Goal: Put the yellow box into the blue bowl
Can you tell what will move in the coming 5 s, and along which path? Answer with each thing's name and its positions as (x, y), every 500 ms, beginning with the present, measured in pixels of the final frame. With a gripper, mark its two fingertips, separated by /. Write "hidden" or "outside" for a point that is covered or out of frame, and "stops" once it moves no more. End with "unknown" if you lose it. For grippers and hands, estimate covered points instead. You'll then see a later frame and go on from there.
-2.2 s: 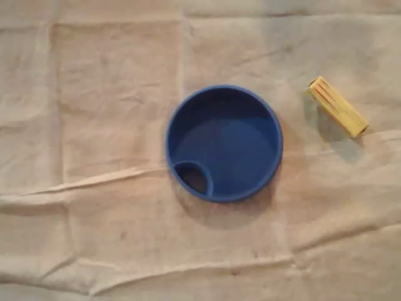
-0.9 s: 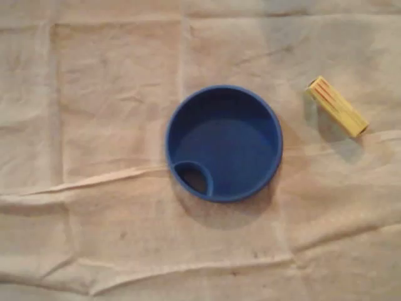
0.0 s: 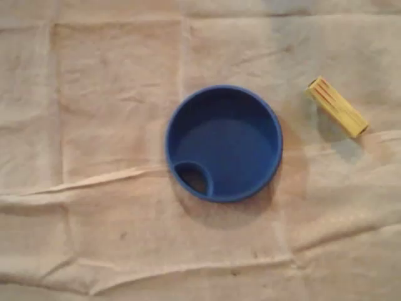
black robot gripper: outside outside (375, 33)/(381, 30) (370, 72)/(375, 69) (365, 104)/(371, 100) (364, 115)/(369, 108) (354, 126)/(366, 108) (342, 139)/(362, 106) (334, 145)/(358, 104) (331, 142)/(354, 103) (330, 144)/(353, 106)

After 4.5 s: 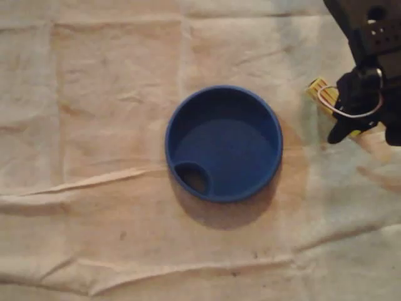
yellow box: (336, 107) (336, 107) (336, 107) (336, 107) (336, 107) (336, 107) (336, 107) (336, 107) (337, 106) (322, 107) (277, 110)
black robot gripper: (331, 142)/(354, 103) (330, 144)/(353, 106) (328, 146)/(351, 108) (333, 146)/(356, 107) (343, 144)/(363, 104) (353, 156)/(372, 111) (347, 152)/(366, 108) (347, 140)/(362, 106) (353, 124)/(362, 106) (336, 126)/(345, 106) (290, 128)/(299, 109)

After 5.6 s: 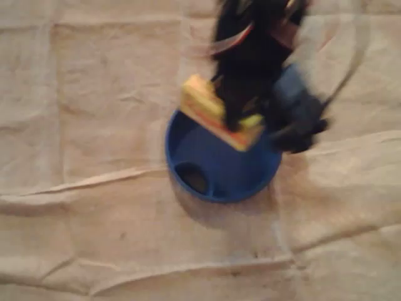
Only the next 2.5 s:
yellow box: (221, 113) (214, 127) (214, 128) (218, 133) (223, 139) (226, 143)
black robot gripper: (231, 130)/(241, 112) (224, 146)/(235, 127) (223, 147)/(235, 127) (226, 136)/(239, 117) (229, 124)/(244, 106) (231, 117)/(246, 100)

